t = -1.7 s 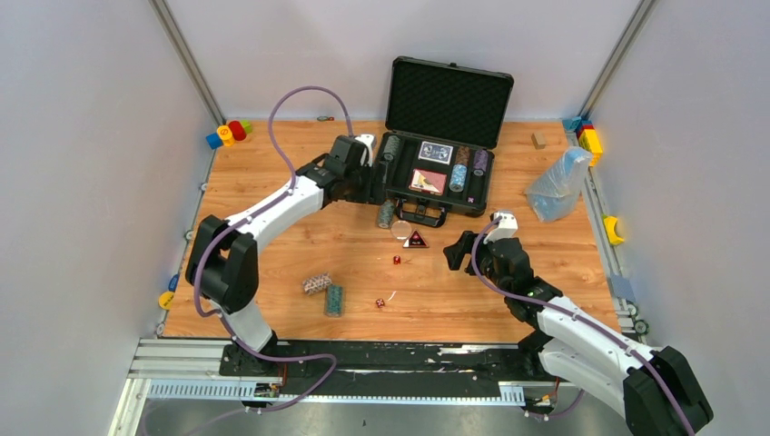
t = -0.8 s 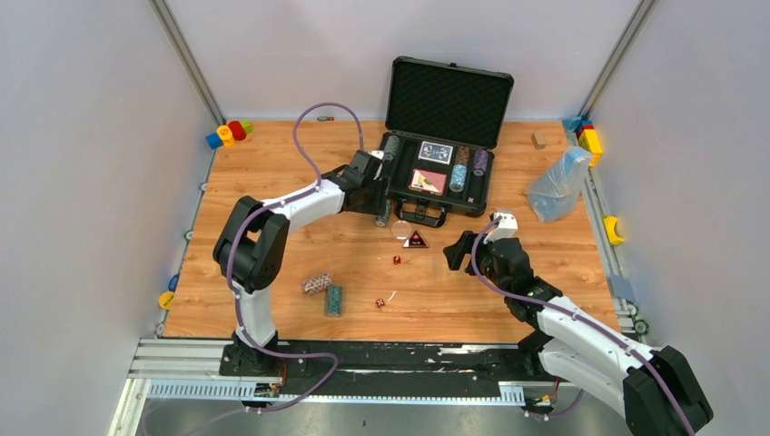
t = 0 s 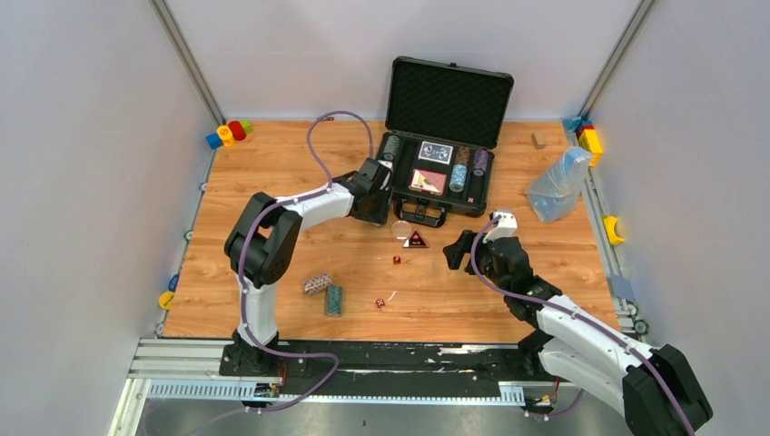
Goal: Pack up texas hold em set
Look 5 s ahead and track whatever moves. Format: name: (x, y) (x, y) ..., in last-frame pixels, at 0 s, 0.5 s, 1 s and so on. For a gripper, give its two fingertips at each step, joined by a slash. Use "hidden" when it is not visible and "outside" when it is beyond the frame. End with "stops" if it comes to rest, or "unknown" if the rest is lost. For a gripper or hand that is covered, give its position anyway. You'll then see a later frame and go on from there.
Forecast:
green chip stack: (333, 300) (333, 300) (333, 300) (333, 300) (333, 300) (333, 300) (333, 300) (333, 300) (333, 300) (333, 300) (349, 289)
robot's left gripper: (372, 218)/(385, 221) (360, 196)/(374, 199) (368, 175)/(382, 178) (376, 165)/(389, 166) (377, 163)/(390, 164) (375, 169)/(401, 170) (357, 184)/(386, 187) (313, 246)/(346, 250) (321, 288)/(351, 290) (325, 302)/(351, 304) (335, 299)/(350, 300)

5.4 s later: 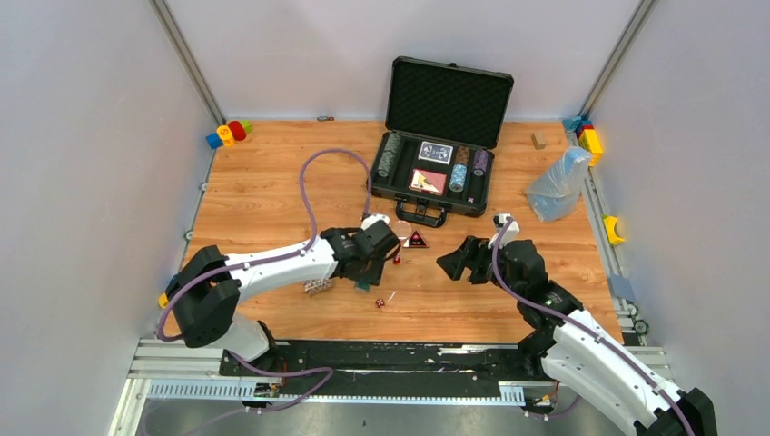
green chip stack: (365, 278) (388, 201) (401, 161) (406, 155) stops
robot's left gripper: (360, 274)/(375, 277) (388, 191)/(403, 193) (394, 156)/(407, 158) (398, 146)/(418, 150) (382, 147)/(410, 152) (335, 221)/(365, 235) (313, 247)/(340, 267) (314, 264)/(333, 286) (310, 268)/(327, 293) (311, 264)/(326, 291) (298, 231)/(328, 251)
robot's right gripper: (438, 260)/(459, 259) (444, 262)/(466, 262) (452, 260)/(474, 261) (453, 260)/(476, 261) (451, 260)/(475, 262) (441, 252)/(464, 253) (444, 256)/(465, 254) stops

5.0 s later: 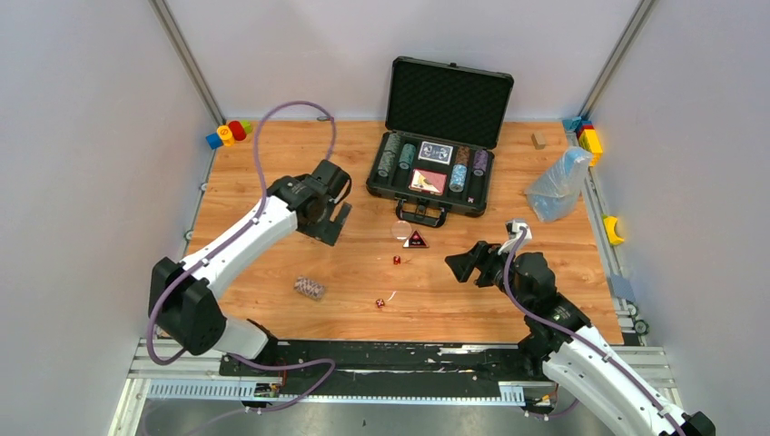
red and white chip stack: (309, 288) (310, 287) (312, 284) (315, 281) (334, 251) hidden (396, 184) (397, 181) (399, 176) (401, 171) (402, 169)
robot's left gripper: (292, 225)/(325, 240) (281, 280)/(308, 255) (300, 299)/(319, 273) (312, 289)/(322, 277) (333, 248)/(348, 246) (365, 211)/(379, 214) (388, 184)/(402, 187) (397, 180)/(410, 182) (395, 176)/(408, 177) (398, 173)/(409, 171) (399, 166)/(411, 165)

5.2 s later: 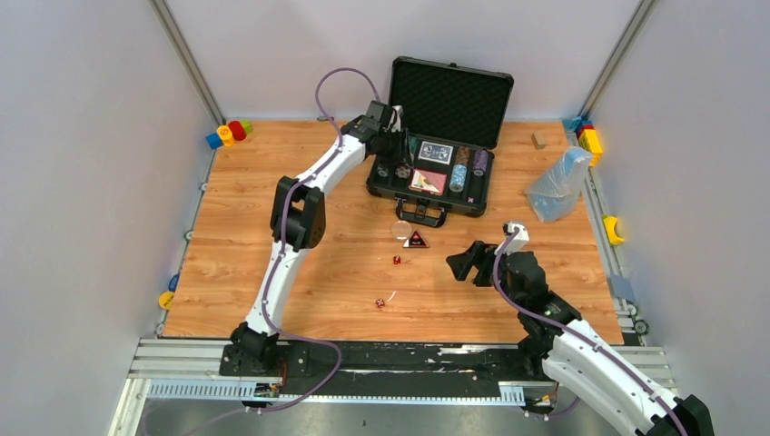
black poker case: (440, 141) (440, 141) (440, 141) (440, 141) (434, 143) (420, 152) (402, 166) (385, 181) stops
grey chip stack: (385, 164) (385, 164) (385, 164) (385, 164) (381, 168) (368, 179) (352, 197) (338, 219) (336, 225) stops
green chip stack: (409, 148) (409, 148) (409, 147) (409, 147) (404, 150) (390, 160) (373, 176) (357, 194) stops
red and white chip stack: (403, 167) (403, 167) (403, 167) (403, 167) (399, 172) (386, 182) (370, 199) (358, 218) (355, 224) stops
red and black triangular marker: (415, 241) (415, 241) (415, 241) (415, 241) (415, 243) (414, 250) (412, 265) (415, 281) (419, 285) stops
clear round dealer button: (402, 229) (402, 229) (402, 229) (402, 229) (399, 233) (393, 246) (387, 265) (383, 284) (382, 289) stops
robot's left gripper: (399, 166)/(411, 164) (390, 161)/(418, 162) (358, 165)/(383, 167) (356, 174)/(376, 174) (371, 177)/(375, 177) (347, 198)/(352, 198) (340, 212)/(344, 212) (327, 236)/(332, 235) (314, 239)/(331, 235) (326, 261)/(348, 261) (348, 288)/(371, 290)
robot's right gripper: (448, 258)/(470, 259) (448, 259)/(470, 260) (456, 248)/(477, 252) (471, 207)/(493, 216) (443, 214)/(470, 221) (400, 237)/(431, 236) (395, 261)/(419, 257) (393, 281)/(410, 276) (395, 292)/(408, 288) (394, 292)/(405, 289) (393, 286)/(401, 284)

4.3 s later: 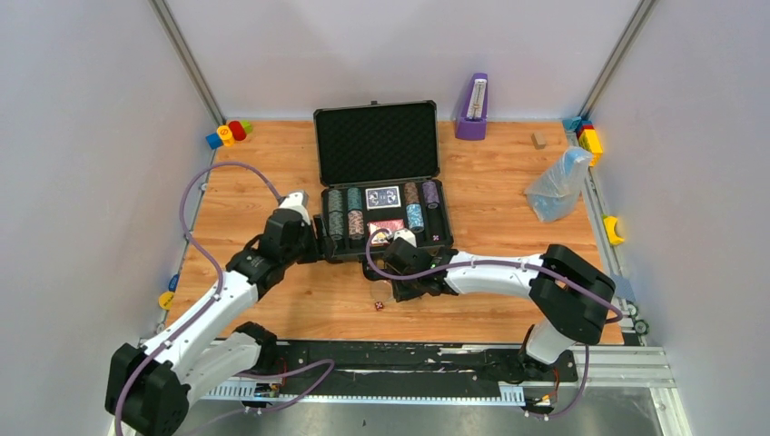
red die: (379, 305) (379, 305) hidden hidden hidden hidden hidden hidden (360, 243) stops
robot's left gripper: (314, 247)/(336, 244) (340, 279)/(363, 280) (361, 301)/(384, 303) (382, 302)/(391, 303) (379, 295)/(384, 296) (346, 255)/(351, 255) (351, 243)/(356, 243) (347, 239)/(370, 241) (317, 238)/(351, 241) (302, 251)/(336, 255) (302, 252)/(336, 255)
robot's right gripper: (395, 294)/(401, 293) (392, 287)/(402, 284) (397, 281)/(403, 279) (432, 235)/(438, 235) (430, 239)/(436, 239) (434, 220)/(440, 220) (422, 219)/(447, 220) (405, 284)/(434, 276) (409, 290)/(439, 281) (407, 283)/(435, 275) (407, 281)/(430, 273)

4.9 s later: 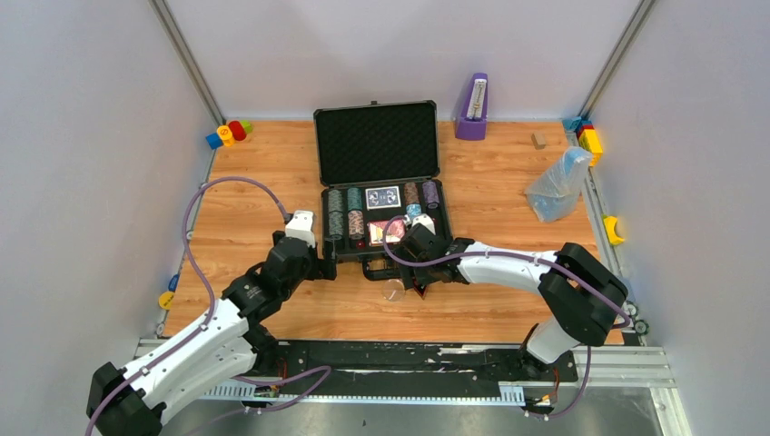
red and black triangular marker: (419, 287) (416, 288) (414, 289) (414, 289) (413, 289) (412, 287) hidden hidden hidden (372, 210) (372, 210)
robot's right gripper: (406, 281)/(431, 273) (411, 282)/(429, 275) (413, 271)/(441, 262) (412, 289)/(439, 279) (408, 294)/(435, 283) (406, 296)/(431, 283) (408, 292)/(425, 283) (414, 288)/(433, 280) (387, 232)/(407, 226) (359, 205)/(391, 197) (395, 242)/(427, 232)

